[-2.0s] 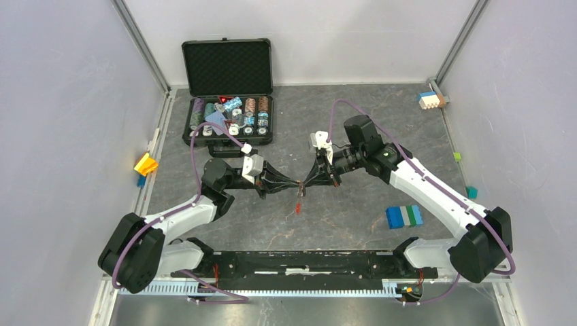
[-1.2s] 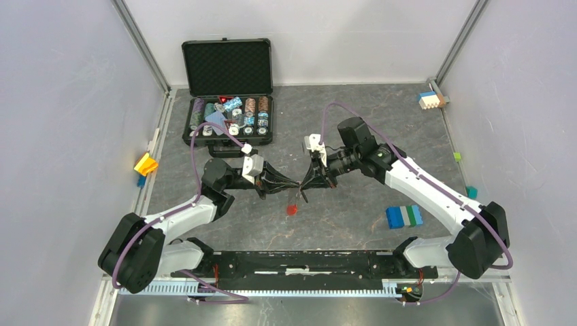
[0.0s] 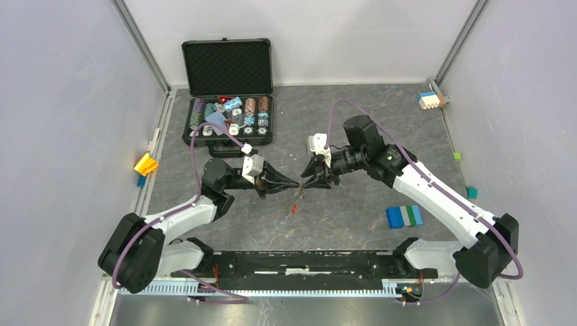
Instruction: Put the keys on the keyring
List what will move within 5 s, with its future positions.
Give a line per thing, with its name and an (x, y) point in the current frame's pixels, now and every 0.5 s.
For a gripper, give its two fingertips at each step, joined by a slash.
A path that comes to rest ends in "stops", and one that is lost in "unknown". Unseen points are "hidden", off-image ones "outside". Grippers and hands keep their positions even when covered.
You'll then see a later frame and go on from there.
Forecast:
robot's left gripper: (299, 184)/(299, 184) (299, 184)/(299, 184) (299, 184)/(299, 184) (300, 183)/(300, 183) (302, 168)/(301, 180) (302, 175)/(301, 184) (304, 179)/(304, 179) (303, 182)/(303, 182) stops

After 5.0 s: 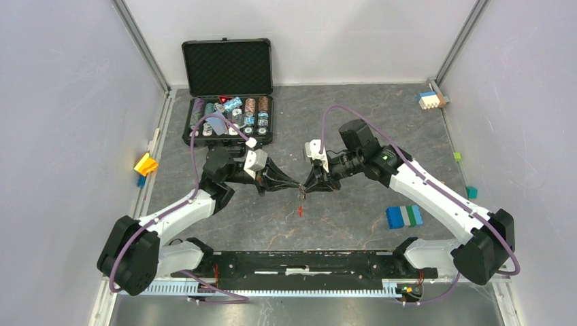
robot's right gripper: (305, 190)/(304, 186) (304, 188)/(304, 188) (301, 189)/(301, 189) (300, 192)/(300, 188) (308, 192)/(305, 179) (305, 189)/(304, 181) (302, 185)/(301, 181) (303, 184)/(303, 184) (303, 181)/(303, 181) stops

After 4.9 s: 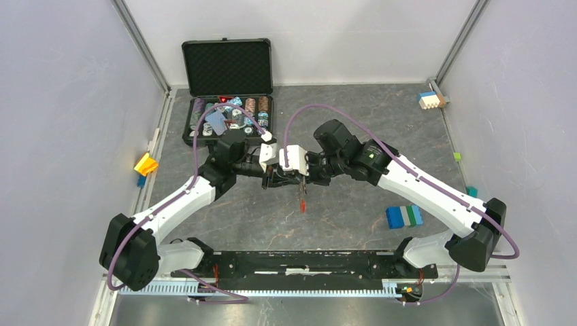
robot's left gripper: (300, 177)/(300, 182) (299, 174)/(299, 182) (300, 174)/(300, 180) (301, 178)/(301, 181) (302, 180)/(302, 180) (302, 180)/(302, 180) (302, 181)/(302, 182) (302, 181)/(302, 181) (299, 180)/(299, 180) (298, 174)/(298, 174) (300, 163)/(300, 163)
robot's right gripper: (301, 179)/(301, 179) (303, 182)/(303, 182) (303, 181)/(303, 181) (303, 181)/(303, 181) (303, 180)/(303, 180) (304, 180)/(304, 180) (303, 180)/(303, 180) (303, 181)/(303, 179) (311, 185)/(311, 173) (309, 189)/(306, 178) (304, 183)/(301, 172)

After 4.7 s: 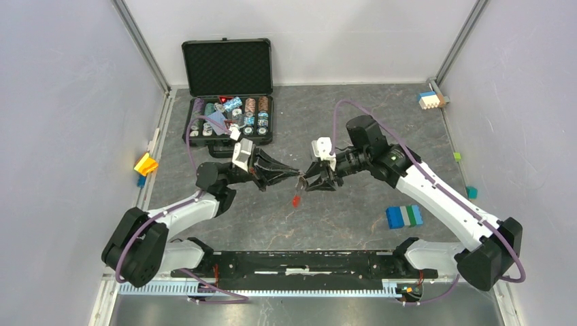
metal keyring holder with red grip: (298, 190) (298, 187) (298, 185) (298, 183) (298, 187) (298, 187) (304, 188) (301, 187) (300, 188) (305, 189) (310, 190)
robot's left gripper: (299, 171)/(299, 171) (300, 160)/(300, 160) (300, 159)/(300, 159) (301, 161)/(301, 161) (304, 165)/(304, 165) (305, 167)/(305, 167) (305, 167)/(305, 167) (306, 167)/(306, 167) (306, 167)/(306, 167) (308, 169)/(308, 169) (309, 172)/(309, 172)
robot's right gripper: (305, 188)/(303, 177) (304, 179)/(302, 169) (304, 172)/(304, 172) (302, 172)/(302, 172) (298, 176)/(298, 176) (299, 182)/(297, 173) (308, 179)/(307, 167) (306, 173)/(305, 168) (306, 170)/(306, 170) (310, 170)/(310, 170) (313, 172)/(313, 172)

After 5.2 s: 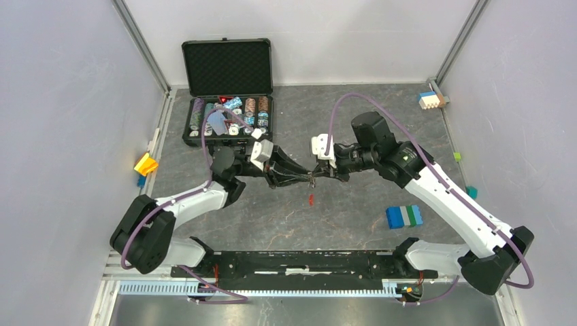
metal keyring holder with red grip: (311, 190) (309, 193) (305, 190) (304, 187) (307, 189) (308, 191) (305, 193) (302, 194) (299, 196) stops
robot's left gripper: (311, 172)/(310, 178) (307, 166)/(306, 176) (305, 170)/(305, 178) (306, 173)/(306, 179) (306, 173)/(306, 178) (306, 175)/(306, 175) (304, 175)/(304, 175) (302, 175)/(302, 175) (301, 179)/(301, 179) stops
robot's right gripper: (312, 173)/(312, 173) (310, 176)/(310, 176) (309, 174)/(309, 174) (308, 173)/(308, 173) (307, 174)/(307, 174) (307, 174)/(307, 174) (309, 176)/(310, 165) (313, 188)/(311, 172) (309, 185)/(308, 177) stops

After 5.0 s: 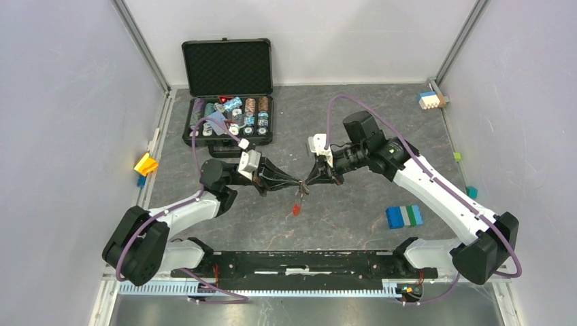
robot's left gripper: (301, 182)/(301, 182) (302, 183)/(302, 183) (303, 183)/(303, 183) (303, 184)/(303, 184) (303, 184)/(303, 184) (303, 184)/(303, 184) (303, 185)/(303, 185) (304, 188)/(304, 188) (304, 190)/(304, 190) (303, 193)/(303, 193) (300, 183)/(300, 183)
robot's right gripper: (306, 182)/(306, 182) (305, 182)/(305, 182) (305, 186)/(305, 186) (314, 188)/(312, 179) (309, 191)/(307, 182) (306, 187)/(306, 187) (305, 188)/(305, 188) (304, 190)/(304, 190) (303, 191)/(303, 191) (300, 191)/(300, 190) (319, 185)/(317, 164)

